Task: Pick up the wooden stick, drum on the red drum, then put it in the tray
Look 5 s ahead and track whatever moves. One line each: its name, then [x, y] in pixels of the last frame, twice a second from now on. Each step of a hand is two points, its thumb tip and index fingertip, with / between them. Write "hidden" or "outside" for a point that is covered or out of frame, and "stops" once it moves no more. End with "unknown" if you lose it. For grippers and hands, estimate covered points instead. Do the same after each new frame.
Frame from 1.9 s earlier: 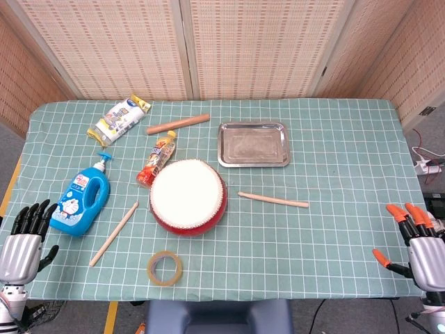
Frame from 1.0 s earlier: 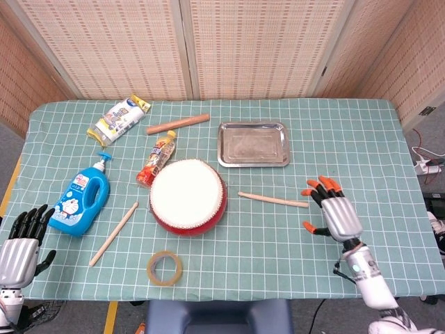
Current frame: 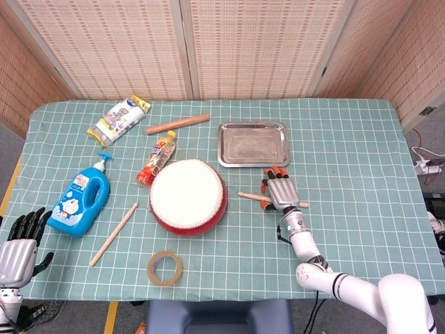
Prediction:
wooden drumstick: [274, 200] [272, 201] [267, 198] [272, 187] [273, 181] [275, 189] [272, 198] [263, 198] [257, 191] stops
left robot hand: [52, 253]/[51, 212] [52, 254]/[51, 212] [53, 255]/[52, 213] [54, 256]/[54, 214] [55, 257]/[56, 215] stops
right robot hand: [261, 202]/[262, 192] [259, 205]/[259, 195] [259, 197]/[259, 189] [272, 185]/[270, 176] [271, 183]/[265, 176] [264, 189]/[254, 185] [252, 198]/[243, 195] [239, 205]/[235, 201] [235, 209]/[238, 205] [236, 205]/[243, 202] [241, 198]/[247, 200]

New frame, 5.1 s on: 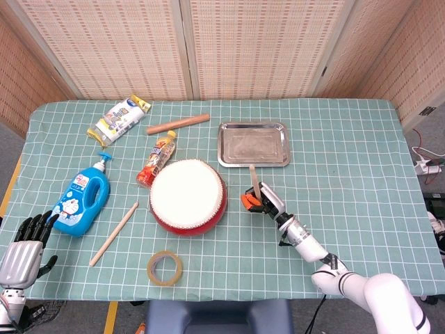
wooden drumstick: [257, 189] [250, 179] [236, 160] [234, 168] [233, 172] [228, 170] [229, 173] [227, 170] [230, 169] [228, 169] [232, 173]
right robot hand: [242, 197]/[248, 200] [245, 183]/[249, 184] [230, 166]/[234, 164] [230, 173]/[234, 172] [229, 177]/[232, 176] [225, 175]/[229, 173] [226, 176]/[229, 174] [225, 175]/[229, 172] [228, 173]/[232, 172] [228, 172]/[232, 171] [230, 176]/[234, 174]

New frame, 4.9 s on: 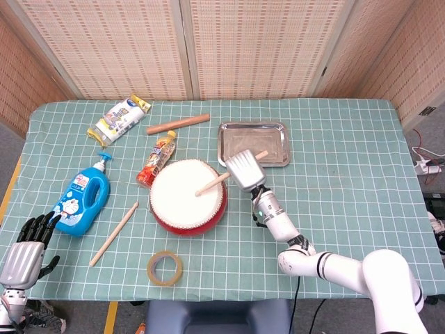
wooden drumstick: [232, 173] [232, 171] [227, 166] [239, 159] [258, 151] [265, 151] [260, 157] [248, 141] [242, 133] stops
left robot hand: [58, 256]/[61, 216] [58, 256]/[61, 216] [58, 256]/[61, 215] [58, 256]/[61, 215] [59, 257]/[61, 215] [58, 257]/[60, 216] [55, 258]/[57, 216] [54, 258]/[55, 216] [55, 255]/[57, 213] [58, 250]/[60, 209] [61, 245]/[63, 204]
right robot hand: [230, 176]/[234, 175] [229, 174]/[234, 173] [227, 168]/[232, 169] [237, 162]/[242, 163] [257, 155]/[261, 155] [264, 154]/[267, 153] [258, 160]/[259, 150] [254, 160]/[255, 133] [274, 176]/[278, 139] [311, 204]/[318, 164] [348, 233]/[358, 189]

